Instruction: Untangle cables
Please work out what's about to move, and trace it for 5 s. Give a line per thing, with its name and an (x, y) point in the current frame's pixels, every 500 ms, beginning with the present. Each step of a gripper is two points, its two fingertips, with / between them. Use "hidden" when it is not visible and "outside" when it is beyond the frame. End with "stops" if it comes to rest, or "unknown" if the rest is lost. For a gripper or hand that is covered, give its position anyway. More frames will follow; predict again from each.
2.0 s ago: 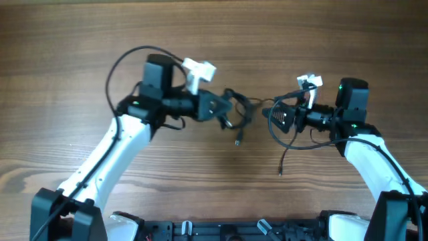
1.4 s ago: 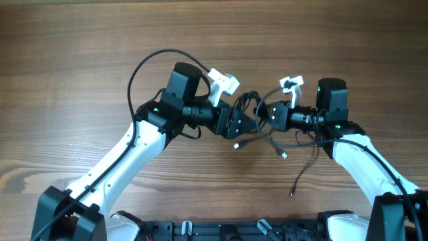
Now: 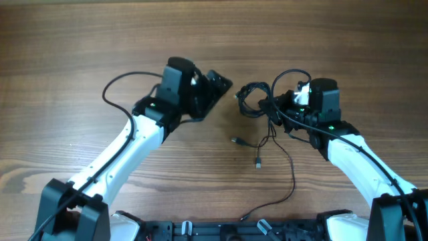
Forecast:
thick black USB cable: (256, 110) (256, 110) (255, 111) (245, 111) (230, 110) (231, 110) (232, 108) (235, 106) (238, 103) (247, 104) (254, 106)
thin black cable: (270, 144) (270, 144) (269, 144) (260, 143) (242, 140) (240, 140) (241, 138) (242, 136) (244, 135) (250, 135) (252, 131)
robot's left gripper: (215, 101)/(231, 83) (233, 120)/(253, 107) (242, 119)/(250, 110) (227, 106)/(227, 106) (219, 113)/(219, 113) (221, 108)/(221, 108) (221, 107)/(222, 107) (223, 106)/(223, 106) (227, 104)/(227, 104) (245, 105)/(245, 105) (247, 109)/(247, 109)
robot's right gripper: (261, 103)/(261, 104) (260, 103)/(260, 104) (257, 105)/(257, 106) (247, 110)/(262, 123) (241, 112)/(246, 96) (246, 104)/(257, 103) (264, 99)/(275, 100) (253, 103)/(264, 100) (254, 93)/(266, 94) (257, 89)/(272, 94) (295, 85)/(308, 94)

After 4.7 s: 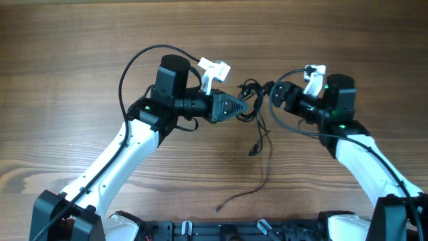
thick black USB cable: (252, 105) (255, 106) (242, 91) (244, 96) (249, 94) (264, 90) (279, 86) (283, 87) (277, 83) (267, 73) (264, 68)
thin black cable: (254, 136) (251, 128) (242, 115) (243, 118) (248, 114) (260, 109) (272, 104) (279, 102) (271, 96) (258, 86) (259, 83)
robot's left gripper: (246, 107)/(246, 107) (248, 106)/(248, 106) (234, 91)/(235, 91) (236, 98)/(237, 98) (237, 100)/(237, 100) (232, 87)/(232, 87) (227, 86)/(245, 82) (261, 101)/(276, 92) (278, 100)/(278, 100) (258, 81)/(258, 81) (239, 65)/(239, 65)
robot's right gripper: (269, 87)/(284, 93) (284, 88)/(293, 92) (265, 87)/(267, 87) (254, 82)/(255, 83) (264, 72)/(264, 72) (294, 71)/(294, 71) (311, 61)/(311, 62) (309, 61)/(309, 62) (307, 65)/(307, 65) (296, 87)/(301, 98) (268, 89)/(271, 99)

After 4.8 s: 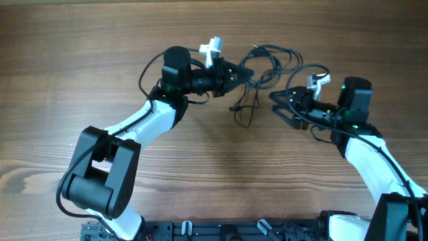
thick black USB cable: (265, 70) (262, 66) (259, 62) (258, 64) (272, 76) (276, 82) (272, 86) (267, 90) (259, 90) (257, 90) (257, 98)
thin black cable: (261, 84) (257, 82) (253, 80) (252, 82) (268, 91) (274, 94) (276, 97) (278, 99) (269, 99) (266, 97) (267, 103)
robot's left gripper: (253, 73)/(253, 73) (239, 64)/(239, 63) (249, 64)/(249, 64) (250, 65)/(250, 65) (268, 77)/(269, 77) (271, 95)/(271, 95) (285, 114)/(285, 114) (257, 100)/(257, 100) (243, 95)/(243, 95) (250, 94)/(250, 94) (255, 99)/(255, 99)
robot's right gripper: (271, 96)/(273, 107) (245, 99)/(256, 91) (235, 90)/(255, 85) (253, 96)/(253, 96) (270, 95)/(270, 95) (275, 85)/(275, 85) (270, 83)/(271, 83) (270, 81)/(273, 88) (275, 75)/(287, 84) (275, 71)/(288, 77) (260, 69)/(265, 77)

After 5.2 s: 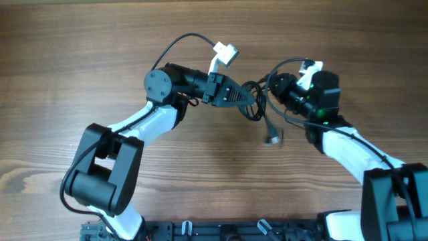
thick black USB cable: (257, 102) (307, 101) (316, 108) (299, 105) (287, 102) (281, 85) (269, 69) (262, 90) (257, 79) (242, 85) (227, 90)
thin black cable: (267, 107) (295, 109) (314, 108) (302, 101) (291, 94) (286, 81) (272, 71) (267, 90) (267, 92) (260, 98) (252, 104)
robot's left gripper: (254, 101)/(254, 101) (246, 96)/(246, 96) (247, 78)/(247, 77) (225, 59)/(227, 56) (158, 60)/(166, 47) (139, 64)/(166, 49) (202, 93)/(224, 77) (247, 89)/(247, 88) (200, 60)/(200, 60) (138, 50)/(138, 50) (164, 84)/(178, 62)
robot's right gripper: (270, 77)/(270, 77) (377, 89)/(377, 90) (375, 89)/(375, 90) (305, 65)/(305, 65) (288, 62)/(289, 62) (296, 27)/(296, 27) (255, 41)/(255, 41) (263, 58)/(263, 58) (341, 91)/(342, 91) (326, 97)/(327, 98) (287, 74)/(313, 85)

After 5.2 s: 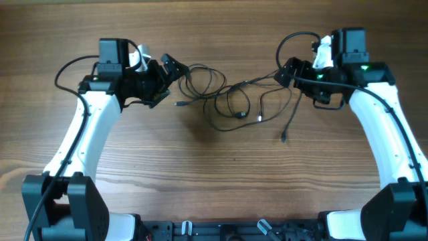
thick black USB cable: (221, 92) (221, 92) (230, 95) (239, 97) (250, 107) (250, 112) (225, 108) (204, 107) (204, 112) stops
thin black cable: (249, 106) (249, 106) (253, 106) (257, 106) (265, 111) (269, 109) (270, 106) (282, 116) (280, 124) (249, 129) (234, 134)
robot's left gripper: (170, 91)/(188, 70) (181, 95)/(203, 77) (180, 100)/(202, 82) (188, 99)/(211, 89) (242, 99)/(264, 114) (241, 102)/(244, 103) (166, 93)/(172, 92) (136, 97)/(158, 89) (164, 101)/(190, 90) (167, 104)/(194, 93) (166, 103)/(194, 93)
robot's right gripper: (277, 77)/(303, 89) (279, 90)/(297, 94) (275, 100)/(275, 100) (283, 80)/(283, 80) (280, 98)/(280, 98) (280, 99)/(280, 98) (345, 97)/(346, 97) (374, 101)/(374, 101) (337, 91)/(337, 91) (244, 106)/(245, 106) (209, 116)/(224, 115)

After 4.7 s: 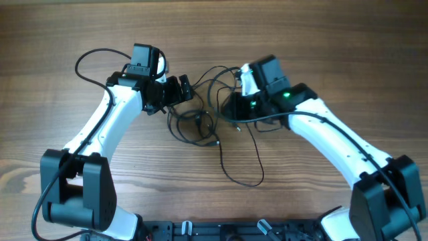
thick black USB cable: (203, 114) (203, 114) (219, 116) (241, 118) (243, 114) stops
thin black cable: (236, 132) (232, 136) (244, 129) (261, 117) (318, 116) (331, 140) (312, 157) (312, 161) (315, 167) (316, 171) (314, 171)
robot's right gripper: (222, 111)/(228, 112) (216, 118)/(217, 118) (297, 54)/(298, 54) (272, 78)/(272, 78) (417, 60)/(418, 60) (355, 78)/(355, 78) (294, 121)/(303, 122) (319, 115)/(355, 126) (330, 124)/(363, 142) (304, 140)/(325, 164) (306, 114)/(306, 114)

